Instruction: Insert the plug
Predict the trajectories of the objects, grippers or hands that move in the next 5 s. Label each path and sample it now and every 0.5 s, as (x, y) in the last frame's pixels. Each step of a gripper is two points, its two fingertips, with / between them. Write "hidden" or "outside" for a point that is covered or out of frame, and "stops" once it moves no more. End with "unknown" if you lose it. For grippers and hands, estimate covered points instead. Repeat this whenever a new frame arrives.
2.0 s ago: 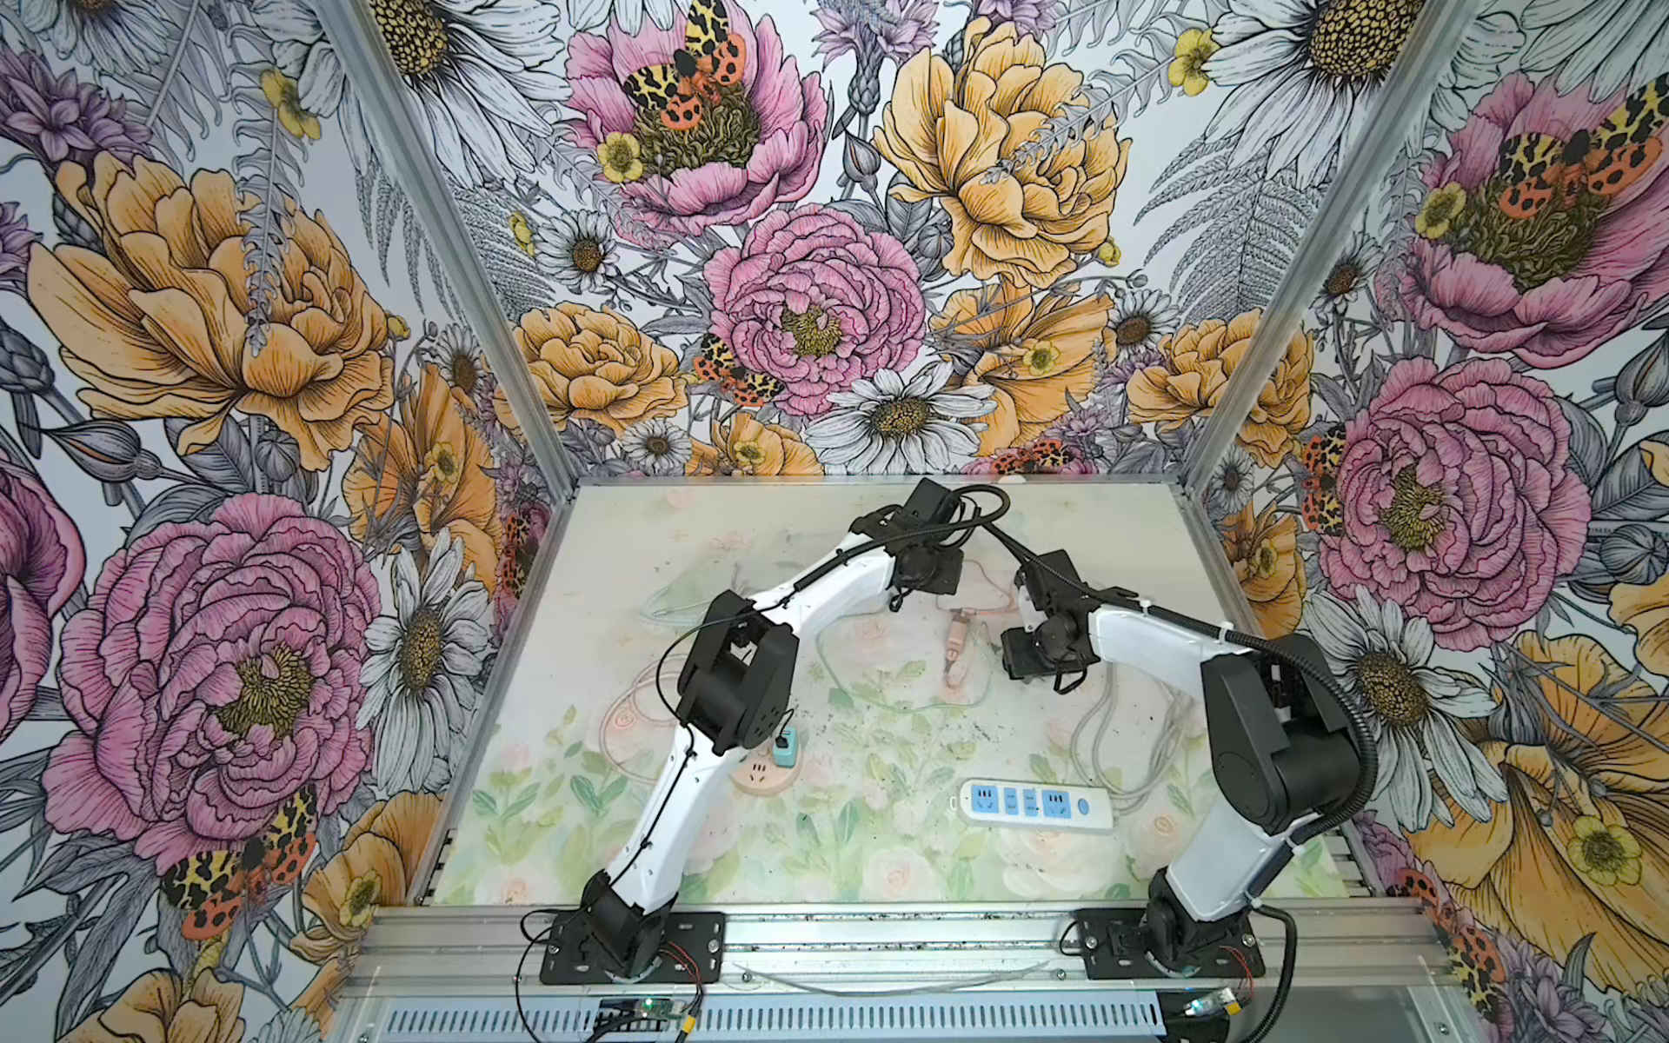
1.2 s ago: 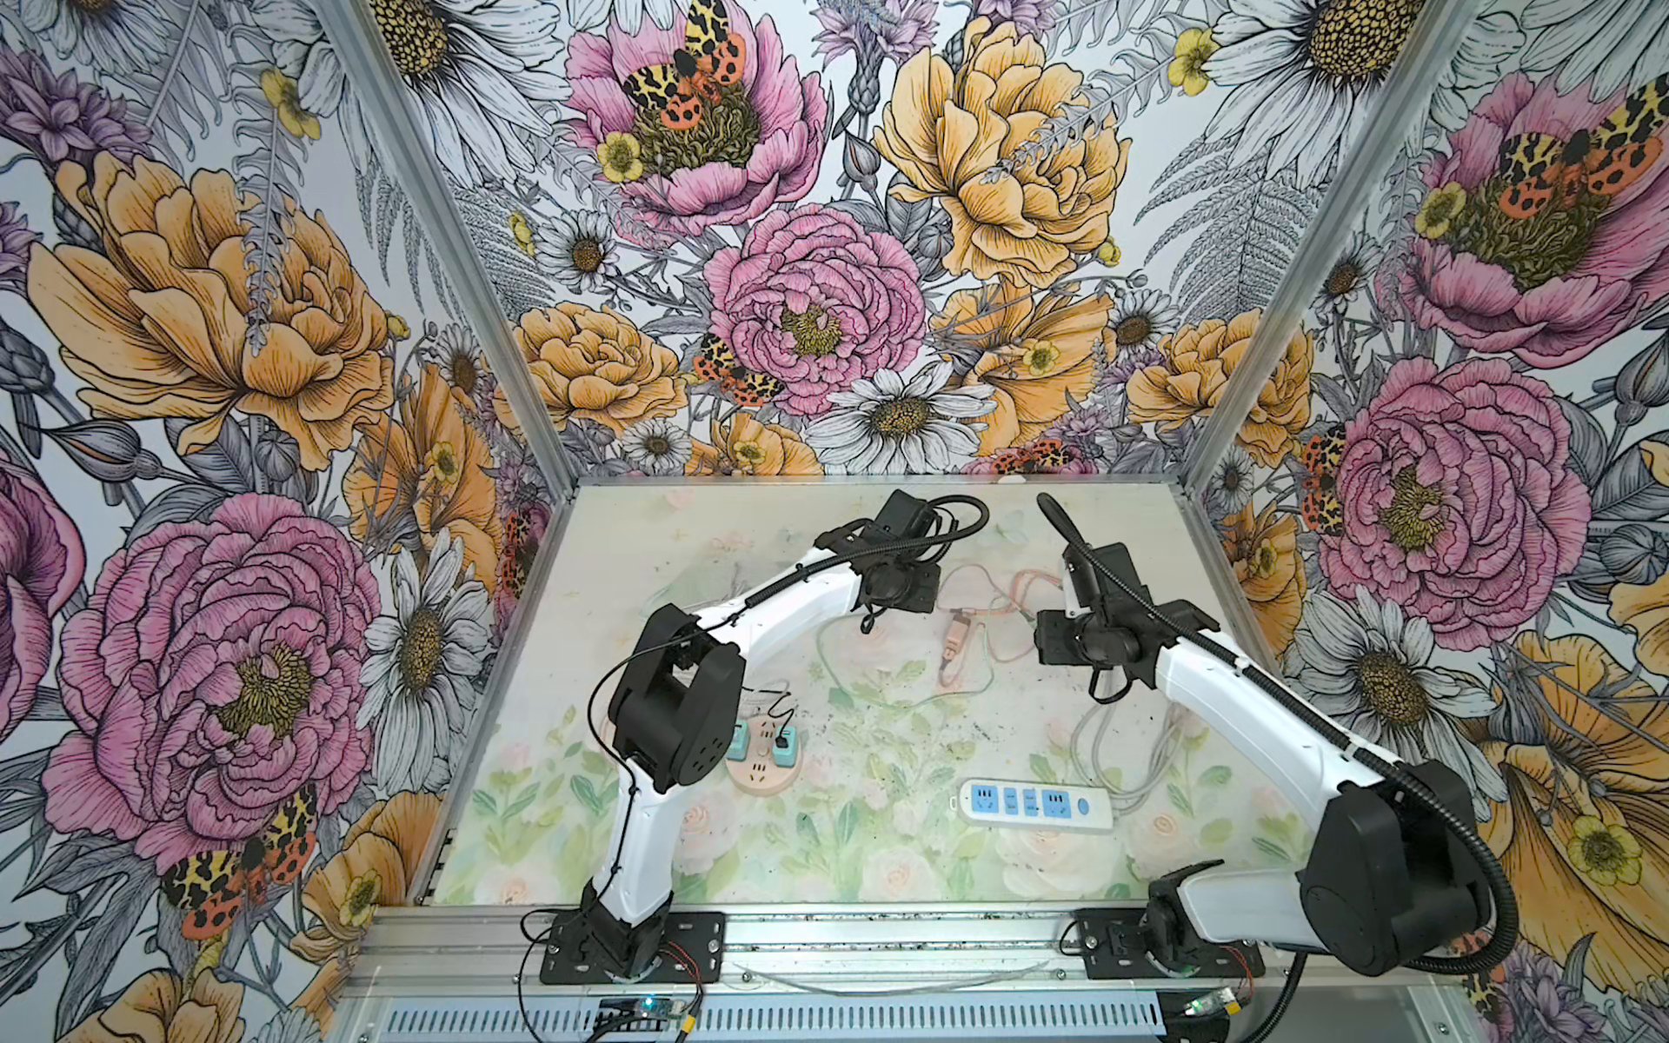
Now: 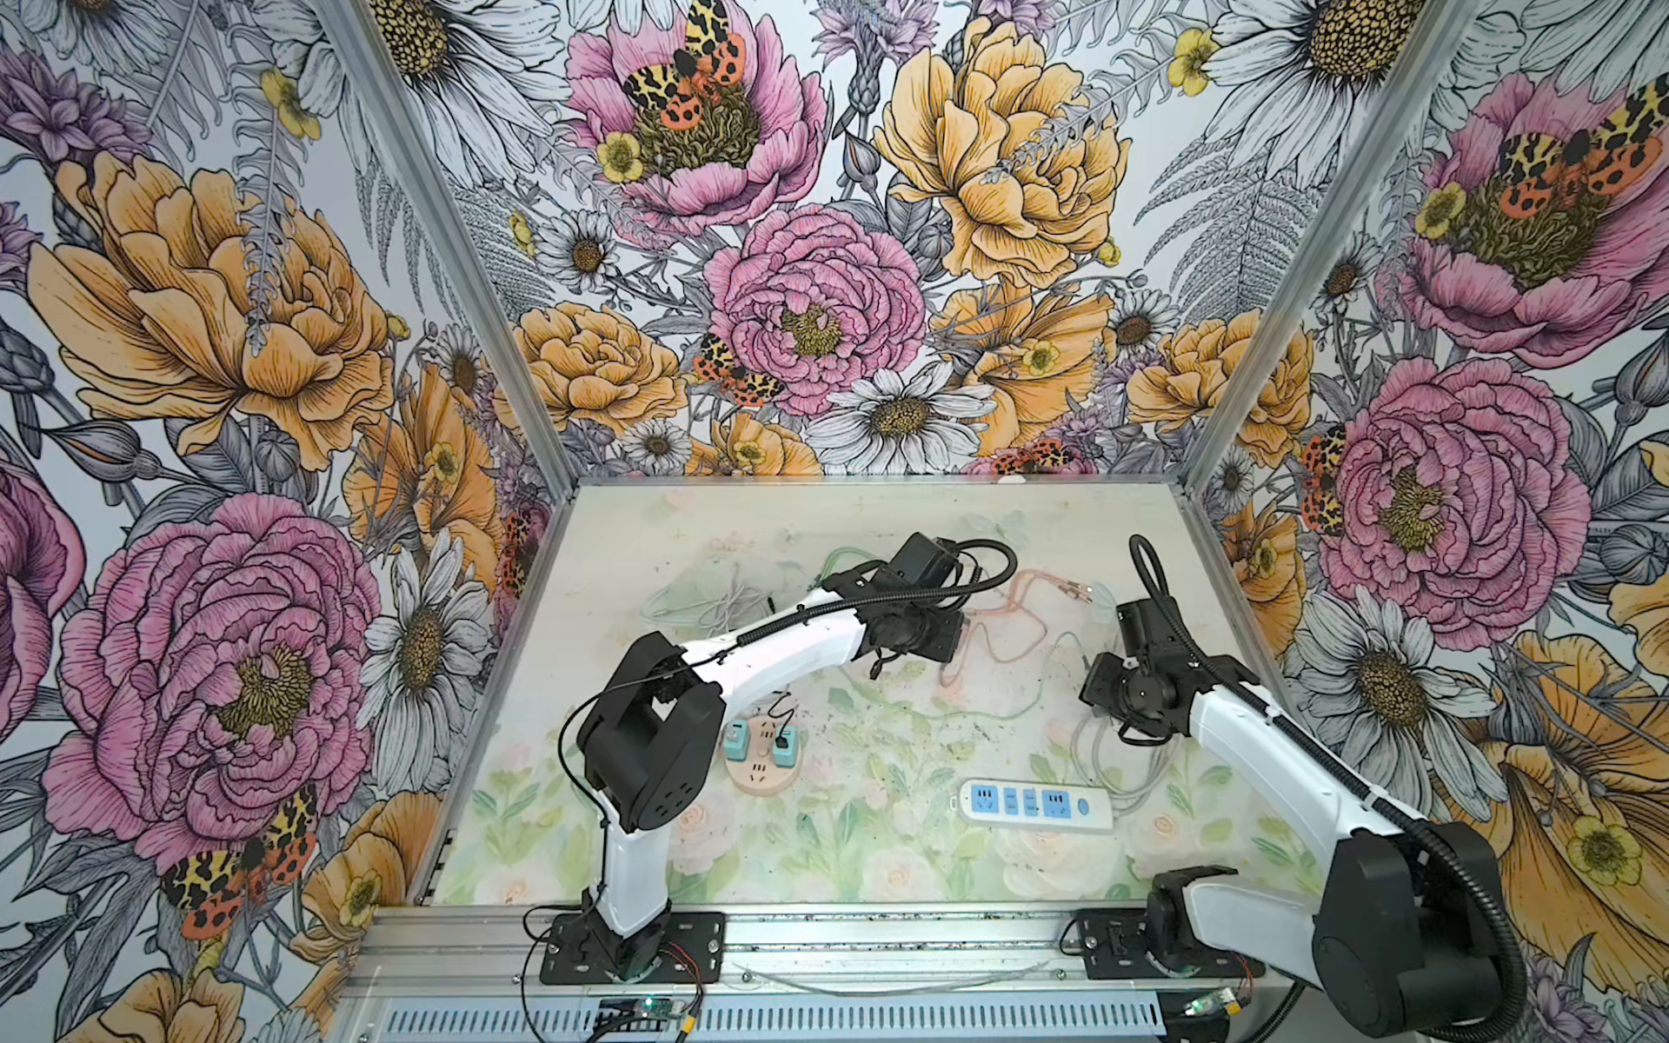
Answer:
left gripper: (921, 652)/(952, 652) (922, 659)/(954, 659) (934, 673)/(968, 675) (923, 660)/(955, 660) (926, 647)/(955, 647) (932, 651)/(959, 652) (936, 654)/(962, 657) (925, 656)/(947, 657) (915, 642)/(931, 636) (939, 657)/(957, 647) (953, 665)/(971, 652)
right gripper: (1090, 678)/(1085, 699) (1075, 669)/(1070, 689) (1064, 662)/(1059, 683) (1059, 657)/(1053, 681) (1067, 662)/(1059, 683) (1070, 662)/(1062, 683) (1072, 662)/(1064, 683) (1064, 651)/(1061, 675) (1029, 627)/(1044, 654) (1009, 618)/(1022, 649) (983, 621)/(999, 650)

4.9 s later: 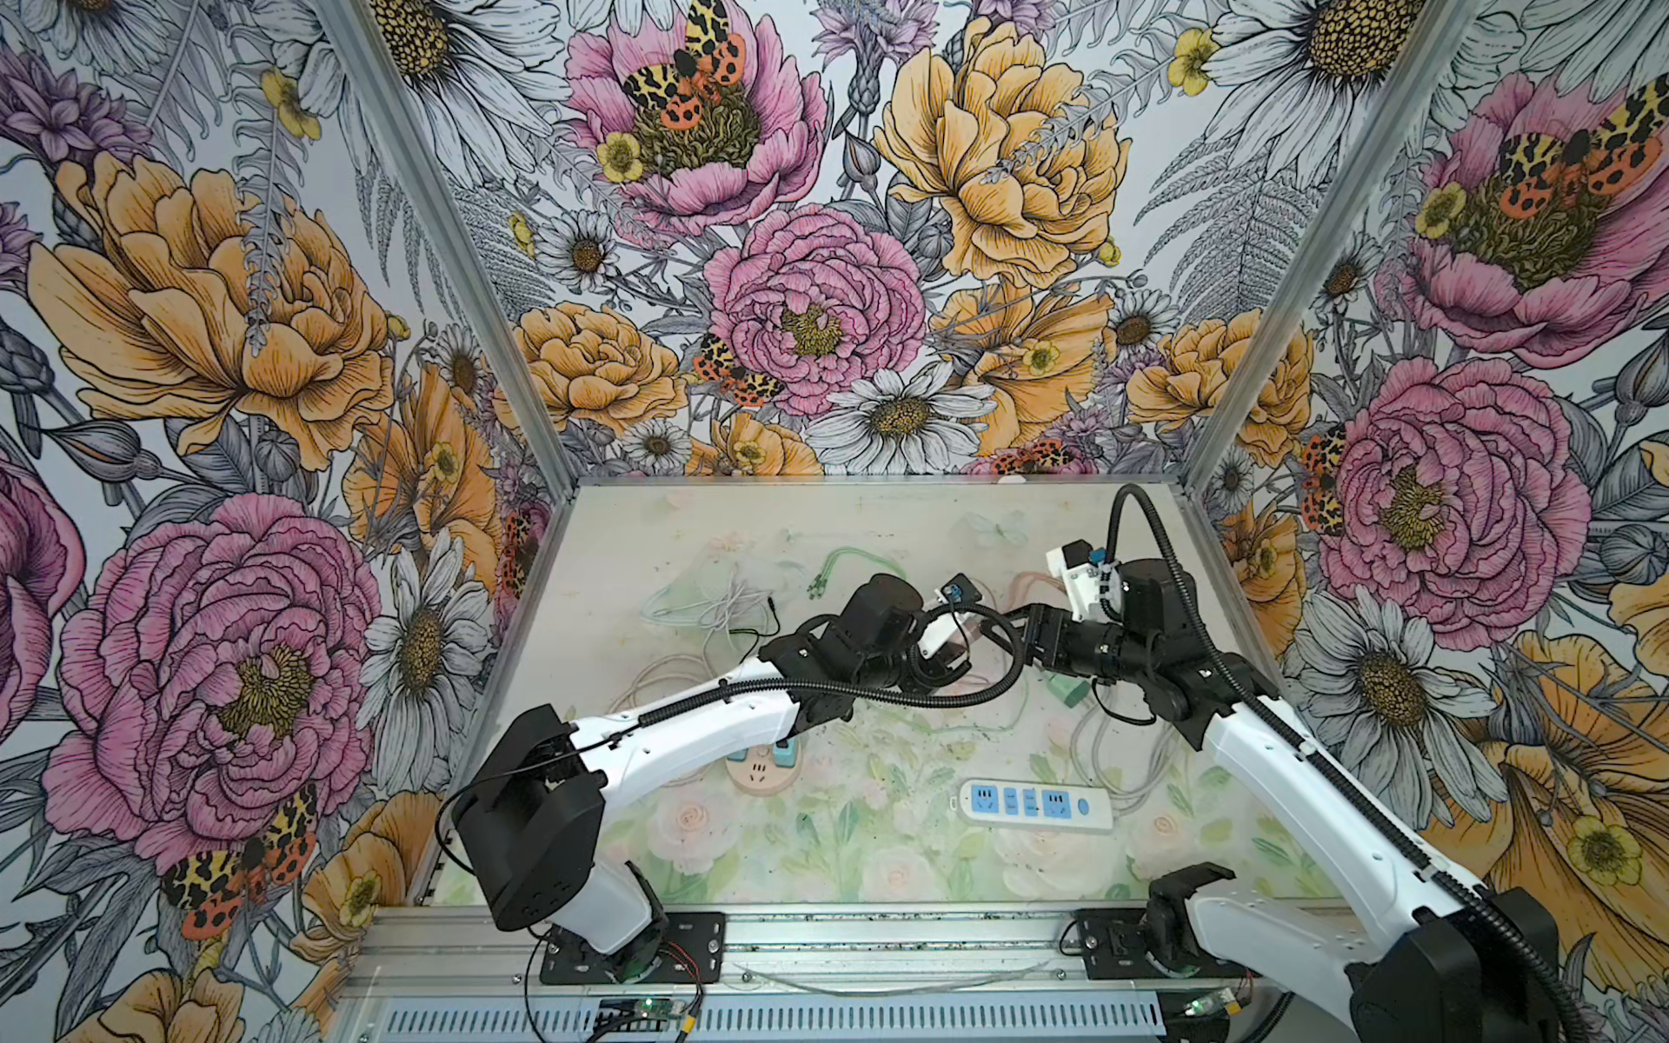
left gripper: (952, 665)/(970, 652) (957, 665)/(975, 652) (962, 668)/(981, 654) (953, 669)/(971, 654) (918, 654)/(934, 636) (921, 642)/(931, 624) (934, 643)/(945, 621) (947, 644)/(959, 617) (957, 641)/(970, 613) (957, 639)/(970, 613) (931, 634)/(941, 615)
right gripper: (986, 621)/(1001, 649) (970, 623)/(988, 652) (968, 626)/(986, 652) (966, 620)/(982, 644) (970, 608)/(983, 628) (973, 613)/(982, 635) (975, 614)/(972, 640) (977, 615)/(963, 644) (978, 613)/(957, 644) (978, 615)/(955, 647) (1007, 613)/(973, 652)

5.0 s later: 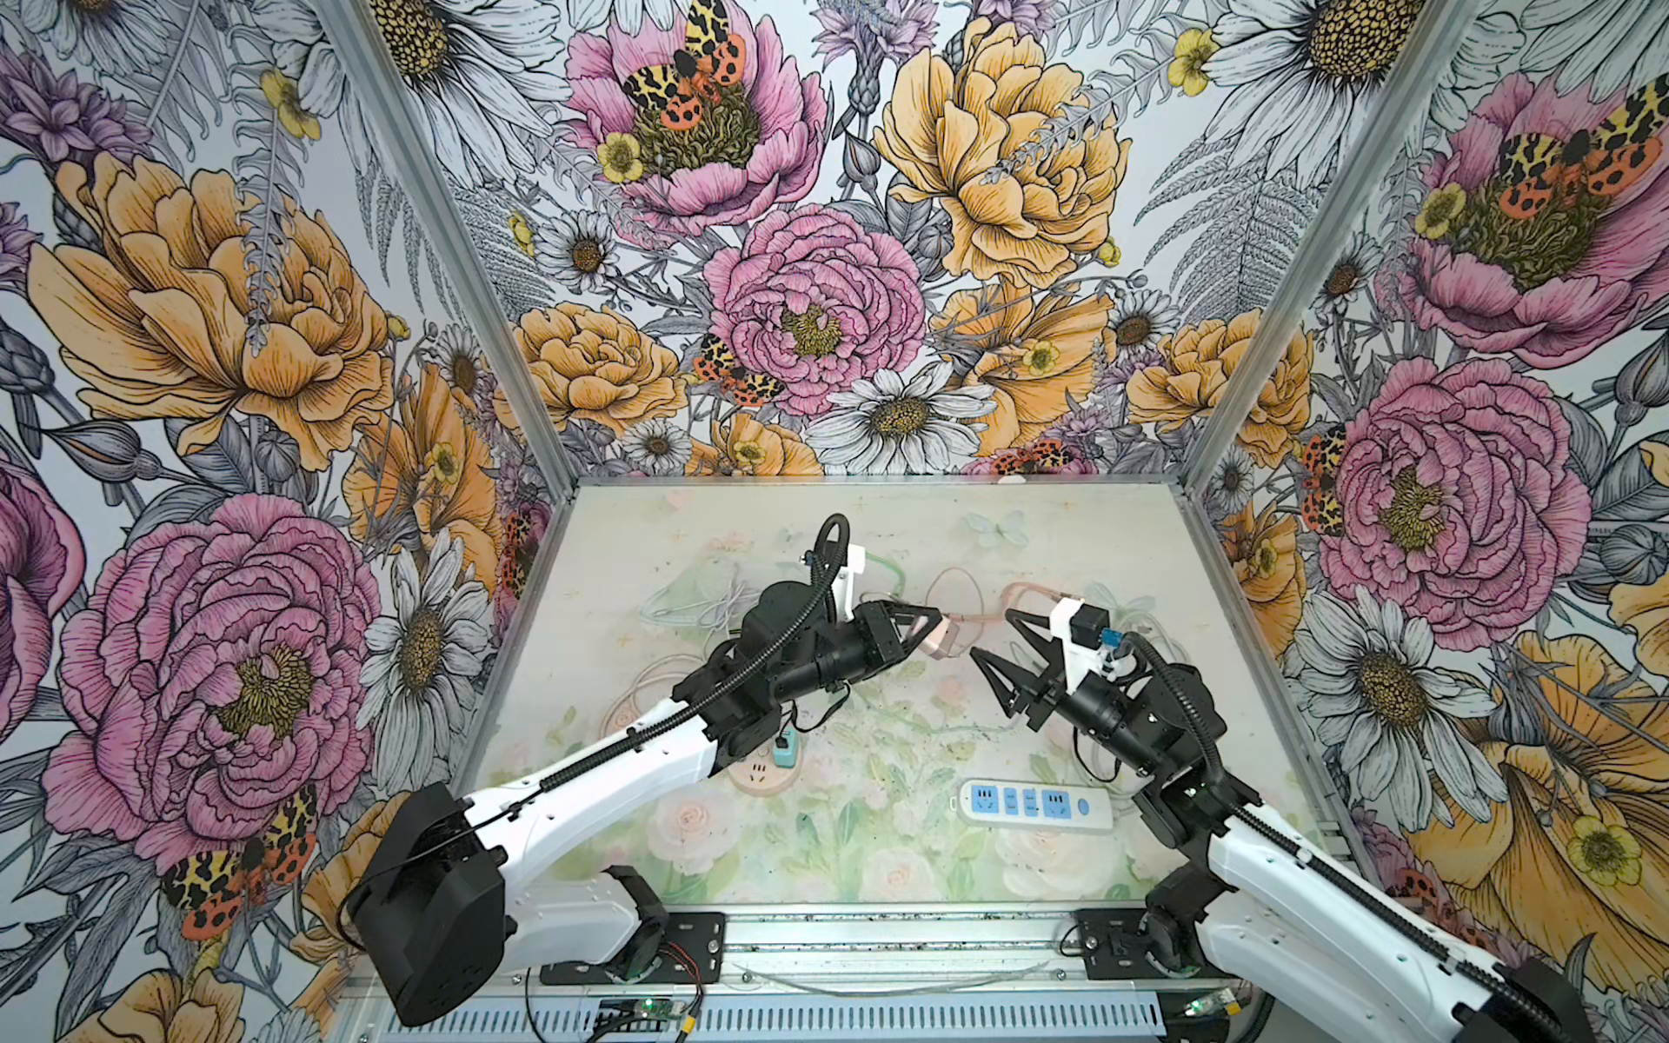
pink charger plug: (941, 636) (941, 672) (949, 709) (959, 727) (956, 714) (952, 711) (949, 714) hidden hidden hidden (923, 743)
white and blue power strip: (1035, 803) (1035, 803) (1035, 803) (1035, 803) (1035, 803) (1022, 796) (999, 785) (983, 769) stops
left gripper: (931, 634)/(941, 615) (934, 674)/(951, 656) (946, 715)/(967, 699) (959, 735)/(982, 722) (956, 722)/(979, 709) (952, 720)/(976, 706) (949, 725)/(973, 709) (932, 749)/(957, 733) (925, 756)/(950, 741) stops
right gripper: (1007, 613)/(973, 652) (1057, 652)/(1041, 684) (1093, 696)/(1085, 723) (1103, 737)/(1092, 761) (1109, 760)/(1098, 785) (1095, 772)/(1087, 798) (1069, 777)/(1064, 803) (1059, 738)/(1052, 765) (1056, 720)/(1049, 746) (1053, 707)/(1046, 733) (1052, 704)/(1044, 730)

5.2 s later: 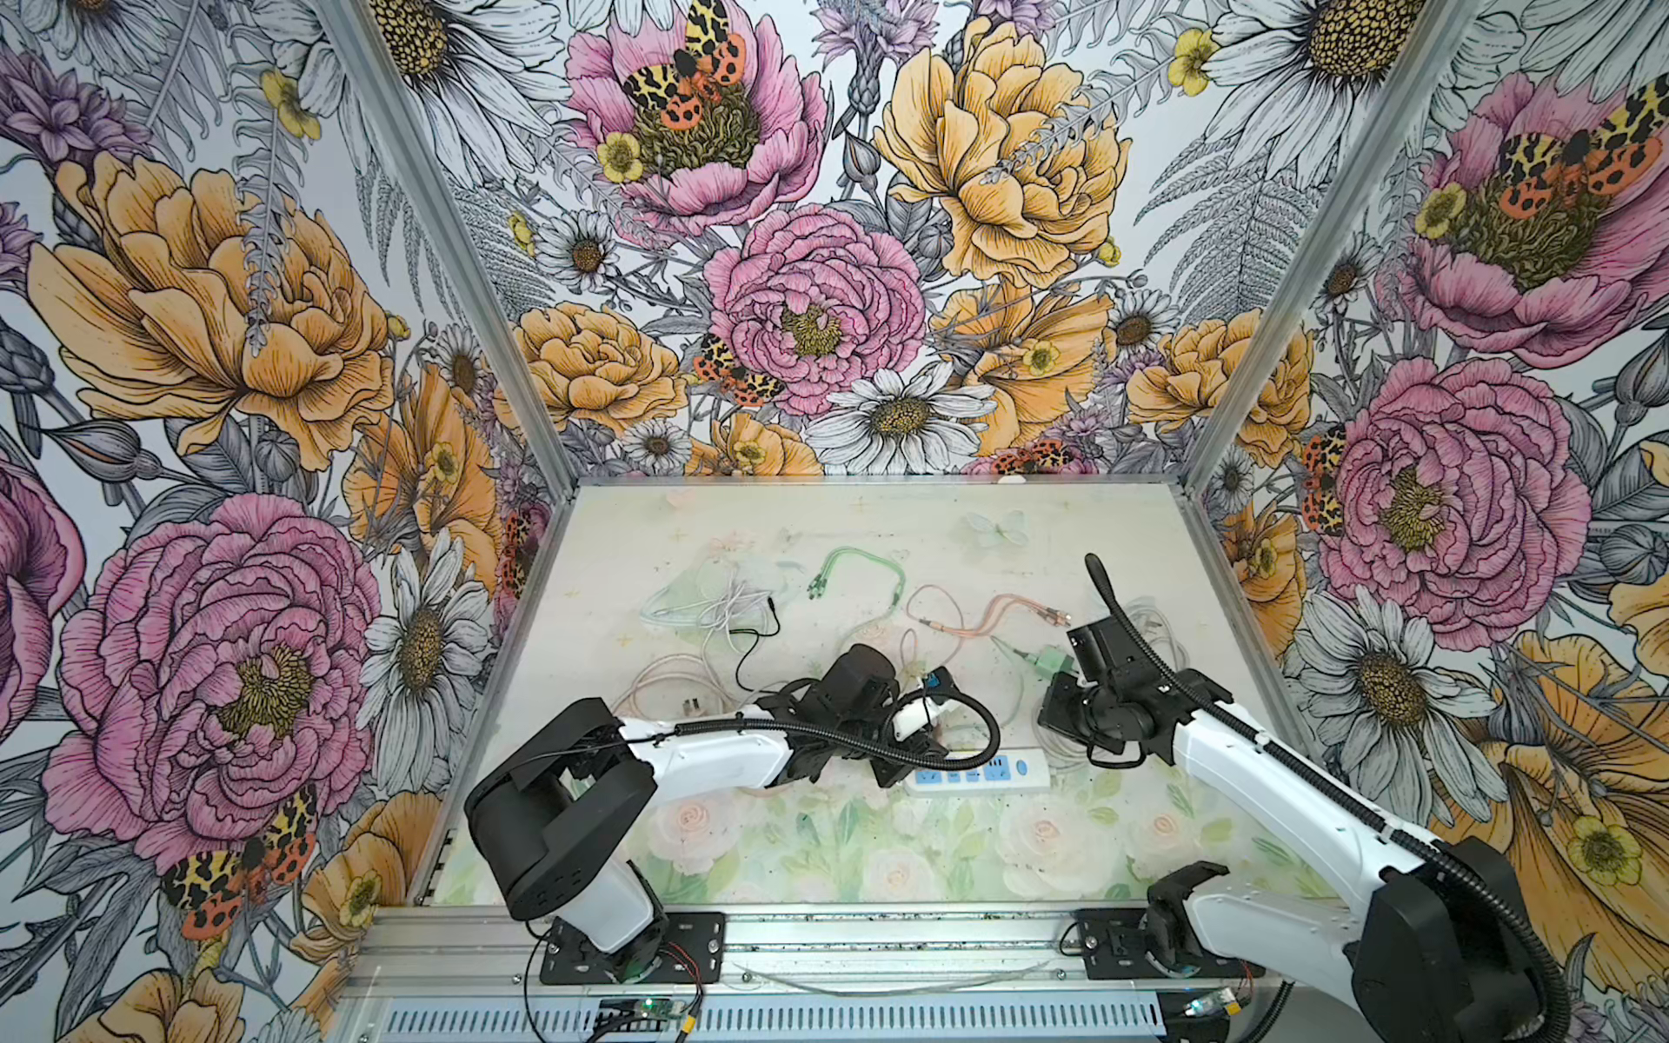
pink charger plug: (923, 743) (944, 748) (944, 767) (959, 781) (966, 784) (973, 780) hidden hidden hidden hidden hidden
white and blue power strip: (975, 772) (988, 774) (988, 787) (1000, 797) (1006, 792) (1002, 781) (955, 733) (957, 733) (959, 733) (965, 733) (973, 733)
green charger plug: (1051, 662) (1051, 662) (1051, 662) (1051, 662) (1051, 662) (1046, 656) (1022, 626) stops
left gripper: (915, 759)/(941, 748) (934, 764)/(957, 756) (936, 782)/(957, 777) (948, 796)/(971, 791) (953, 797)/(977, 792) (954, 792)/(977, 785) (923, 774)/(944, 761) (926, 774)/(947, 761) (928, 777)/(949, 763) (938, 778)/(959, 764) (955, 774)/(978, 759)

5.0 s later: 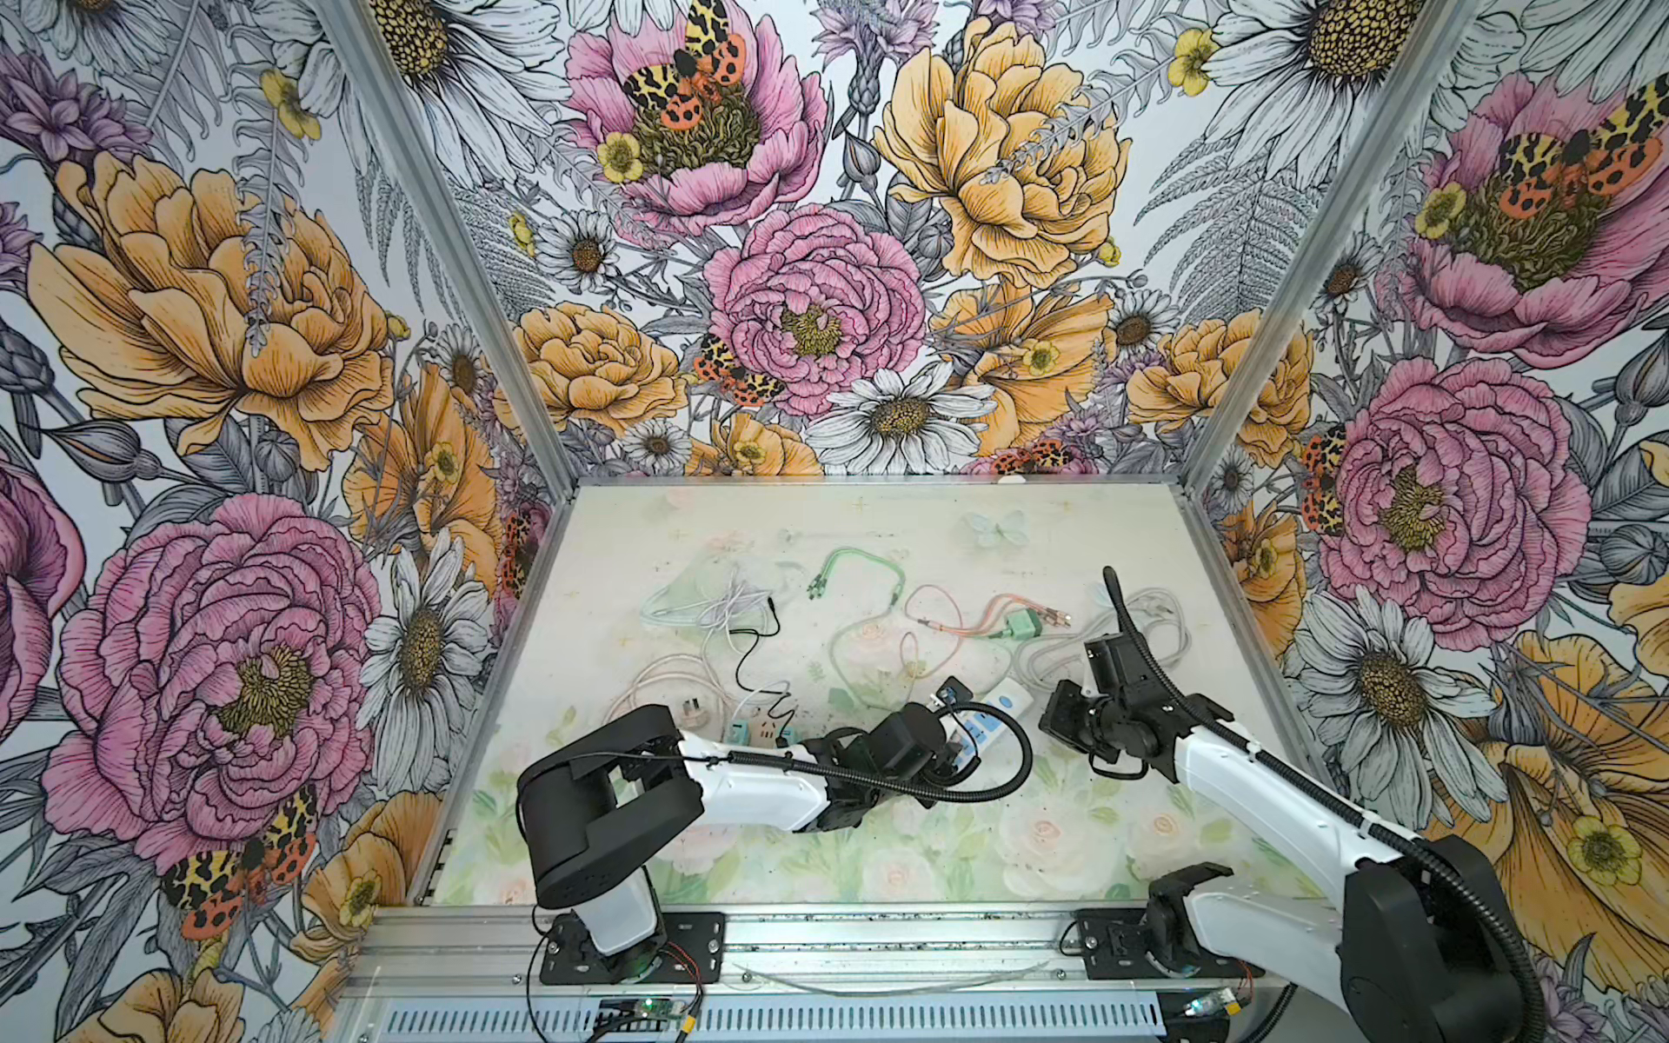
pink charger plug: hidden hidden hidden (949, 759) (949, 759) (948, 759) (945, 759) (932, 748) (914, 731) (906, 721) hidden
left gripper: (955, 774)/(978, 759) (952, 795)/(978, 785) (944, 808)/(968, 798) (912, 818)/(935, 804) (896, 791)/(918, 772) (909, 791)/(930, 770) (964, 831)/(987, 811) (975, 815)/(1003, 796) (950, 787)/(979, 771) (938, 774)/(966, 756) (945, 759)/(973, 739)
right gripper: (1053, 704)/(1043, 730) (1059, 707)/(1048, 733) (1061, 707)/(1051, 733) (1059, 694)/(1048, 720) (1052, 663)/(1042, 689) (1048, 648)/(1037, 674) (1046, 658)/(1036, 684) (1050, 681)/(1042, 709) (1053, 702)/(1045, 731) (1062, 721)/(1052, 750) (1066, 658)/(1058, 685)

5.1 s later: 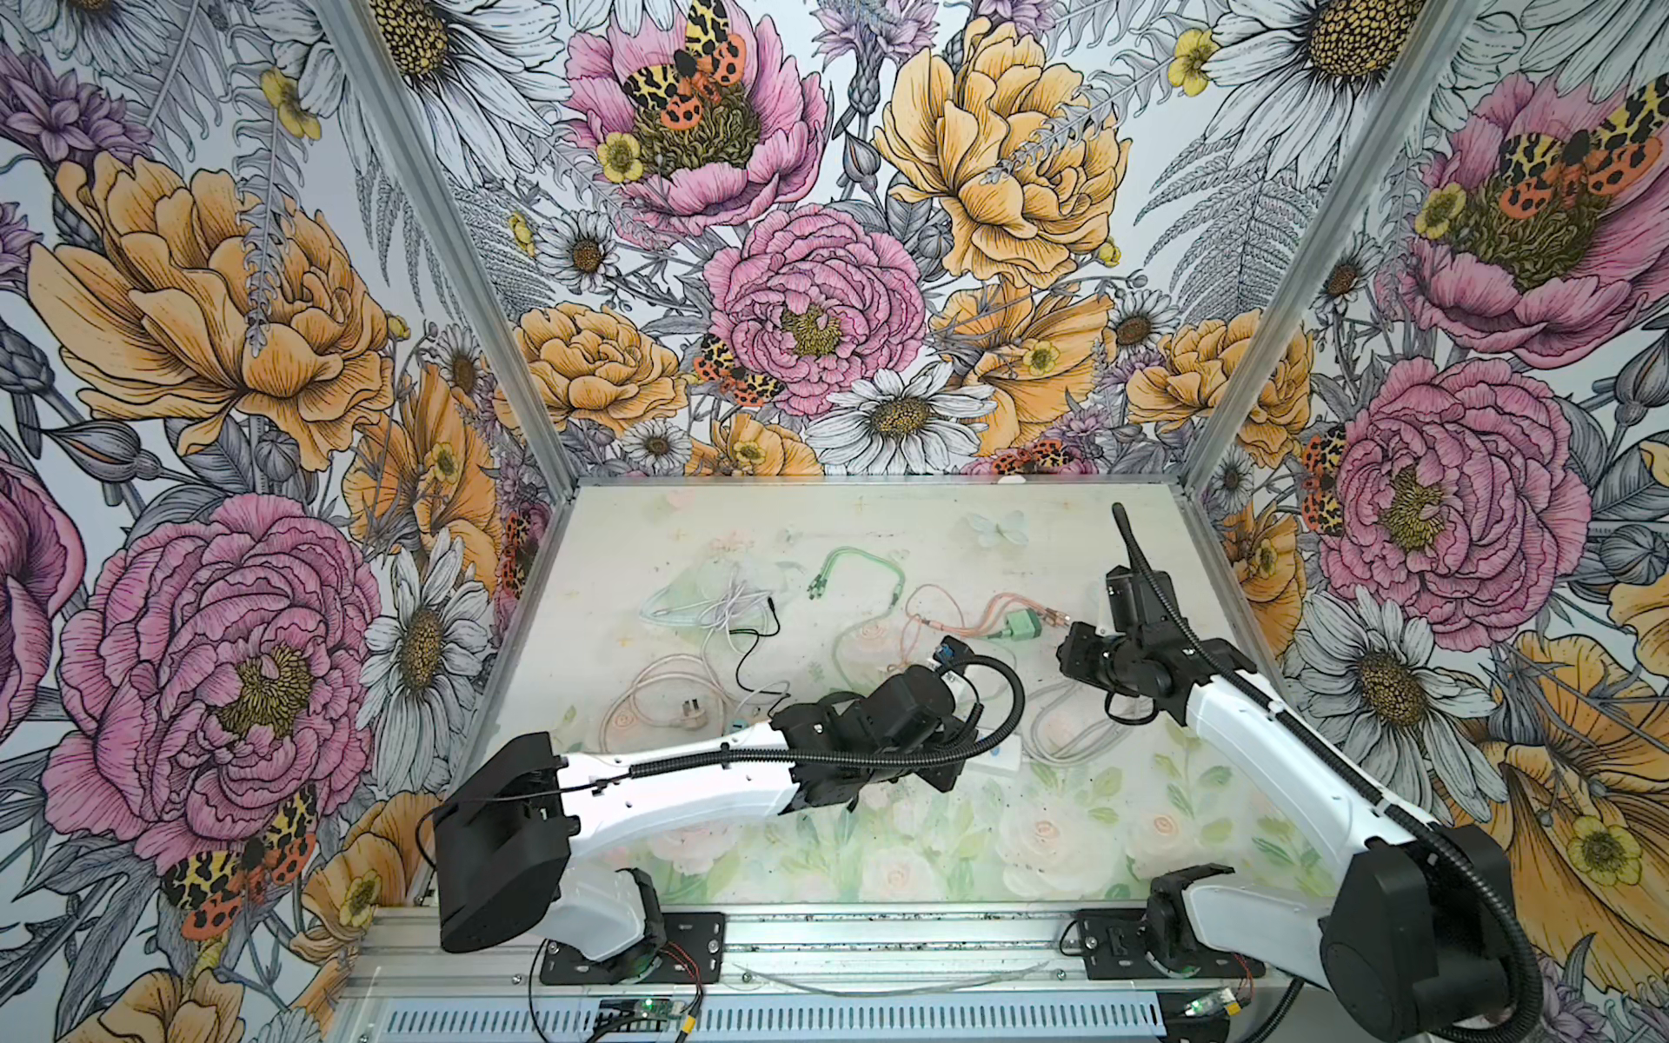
green charger plug: (1020, 623) (1020, 623) (1020, 623) (1021, 632) (1020, 649) (1015, 660) (1010, 669) (1007, 671) (1007, 673) hidden hidden
left gripper: (947, 756)/(975, 735) (927, 724)/(956, 698) (911, 698)/(940, 669) (907, 690)/(937, 661) (910, 697)/(940, 665) (908, 706)/(938, 673) (901, 717)/(930, 683) stops
right gripper: (1067, 641)/(1059, 668) (1044, 609)/(1044, 635) (1027, 590)/(1034, 616) (1023, 601)/(1034, 627) (1028, 622)/(1036, 648) (1034, 639)/(1039, 665) (1025, 653)/(1032, 681) (1006, 663)/(1021, 693) stops

